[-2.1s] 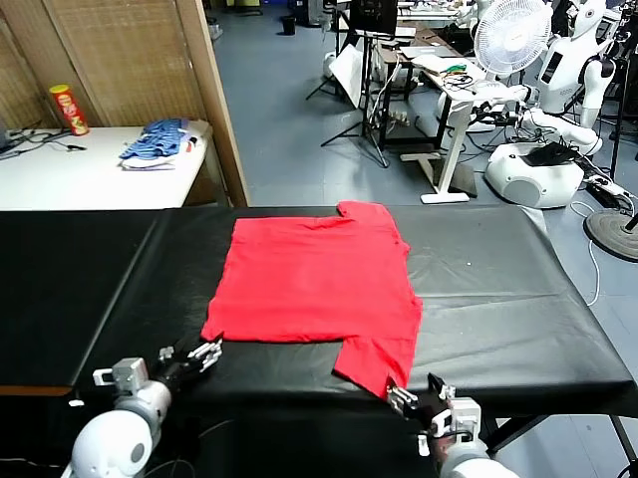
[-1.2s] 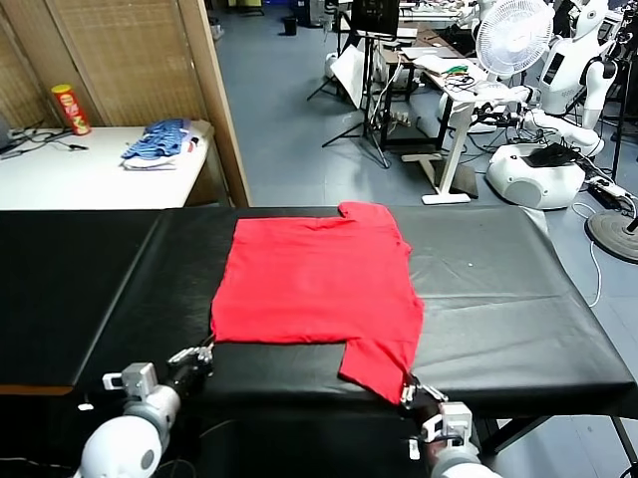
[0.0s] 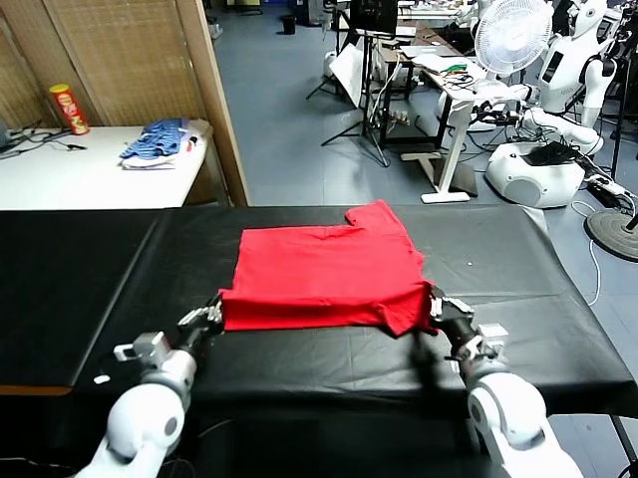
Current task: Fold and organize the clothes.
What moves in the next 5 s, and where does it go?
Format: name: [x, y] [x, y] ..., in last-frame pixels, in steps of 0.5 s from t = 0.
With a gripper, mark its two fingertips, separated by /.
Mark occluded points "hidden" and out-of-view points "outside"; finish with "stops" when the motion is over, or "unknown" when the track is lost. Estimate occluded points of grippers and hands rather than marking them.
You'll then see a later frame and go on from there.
red t-shirt: [330, 274] [330, 273] [330, 273] [330, 275] [329, 291] [324, 306] stops
robot's left gripper: [222, 297]/[225, 297] [213, 287]/[234, 285] [212, 318]/[246, 314] [227, 326]/[231, 325] [220, 344]/[224, 344] [189, 370]/[217, 371] [181, 303]/[221, 305] [212, 254]/[245, 253] [221, 257]/[251, 254] [237, 251]/[245, 251] [237, 248]/[239, 248]
robot's right gripper: [419, 280]/[416, 280] [431, 289]/[403, 292] [432, 315]/[407, 318] [426, 325]/[423, 326] [433, 358]/[430, 358] [455, 348]/[420, 353] [465, 258]/[426, 260] [425, 233]/[393, 234] [410, 233]/[380, 233] [390, 239]/[383, 239] [386, 224]/[384, 224]

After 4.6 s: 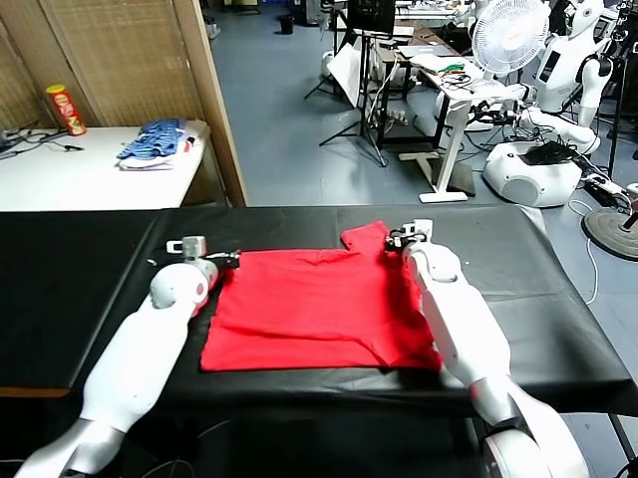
red t-shirt: [323, 306] [320, 311] [318, 316] [317, 322] [318, 329] [317, 331] [317, 330] [317, 328] [319, 328] [321, 328] [305, 326]
robot's left gripper: [240, 251]/[243, 251] [233, 247]/[235, 246] [223, 253]/[226, 253] [212, 285]/[215, 286] [210, 323]/[215, 324] [196, 306]/[234, 308] [210, 300]/[241, 297] [211, 294]/[214, 294] [206, 295]/[210, 295] [195, 313]/[228, 306] [213, 331]/[235, 326]
robot's right gripper: [387, 238]/[385, 238] [390, 223]/[387, 223] [416, 256]/[413, 256] [418, 289]/[415, 289] [413, 308]/[403, 311] [439, 276]/[403, 281] [411, 277]/[383, 280] [400, 281]/[397, 282] [406, 280]/[401, 280] [441, 268]/[403, 271] [441, 265]/[402, 267]

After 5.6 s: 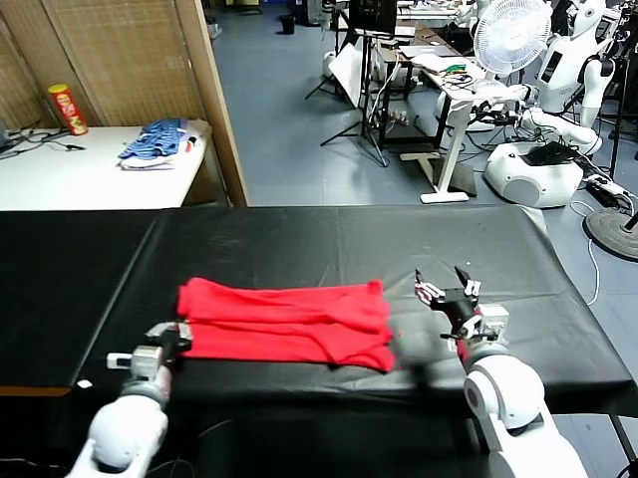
red t-shirt: [285, 324] [289, 323] [293, 322] [296, 321] [297, 320] [298, 320] [289, 318] [266, 314] [243, 310] [208, 304] [192, 300]
robot's left gripper: [195, 313]/[199, 314] [174, 296]/[179, 297] [279, 306]/[282, 306] [321, 306]/[325, 306] [311, 292]/[346, 292] [225, 300]/[262, 299] [234, 315]/[263, 306] [249, 319]/[264, 307] [239, 312]/[242, 311] [154, 284]/[159, 285] [179, 276]/[183, 277]
robot's right gripper: [452, 269]/[413, 270] [452, 276]/[412, 278] [456, 281]/[416, 282] [447, 281]/[408, 283] [397, 279]/[362, 288] [370, 289]/[339, 308] [374, 288]/[339, 298] [387, 277]/[349, 285] [417, 284]/[378, 290] [427, 290]/[388, 295] [423, 295]/[384, 300]

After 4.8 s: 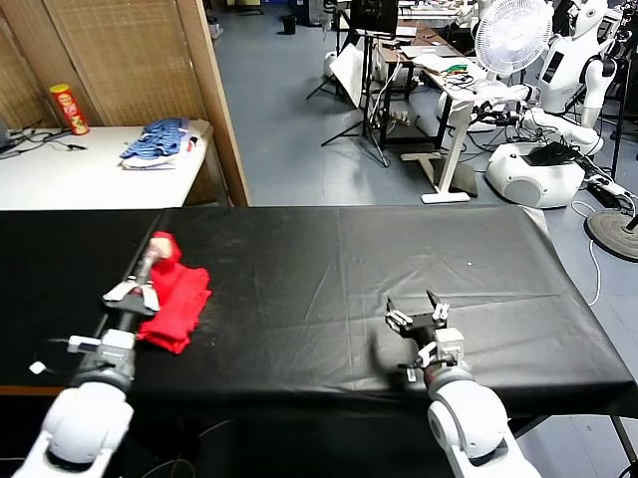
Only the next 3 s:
red t-shirt: [171, 297] [233, 308] [256, 315] [278, 311] [299, 306] [310, 304] [310, 304]
robot's left gripper: [134, 266]/[139, 268] [271, 297]/[275, 298] [298, 291]/[332, 298] [265, 288]/[303, 294] [252, 299]/[290, 305] [242, 313]/[280, 319] [211, 363]/[250, 366]
robot's right gripper: [423, 292]/[383, 297] [415, 300]/[377, 307] [368, 316]/[334, 324] [318, 320]/[305, 323] [368, 292]/[357, 298] [415, 293]/[376, 311] [452, 377]/[407, 382]

